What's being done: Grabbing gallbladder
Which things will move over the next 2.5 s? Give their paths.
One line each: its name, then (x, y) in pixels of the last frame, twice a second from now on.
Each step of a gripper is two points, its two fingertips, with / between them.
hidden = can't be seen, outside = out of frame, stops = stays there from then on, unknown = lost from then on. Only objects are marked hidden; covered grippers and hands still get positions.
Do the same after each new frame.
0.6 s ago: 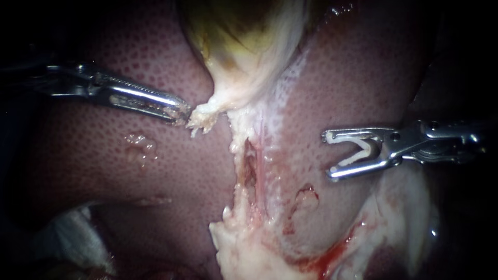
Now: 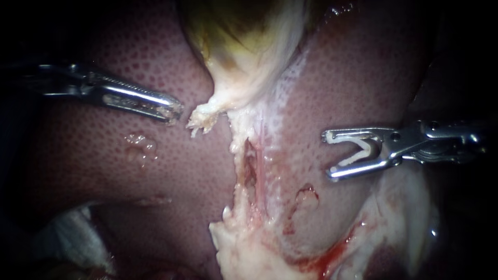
left gripper: (181, 107)/(177, 121) (170, 91)/(160, 124) (187, 88)/(177, 129) (210, 92)/(201, 129) (212, 102)/(208, 117) (197, 93)/(193, 107)

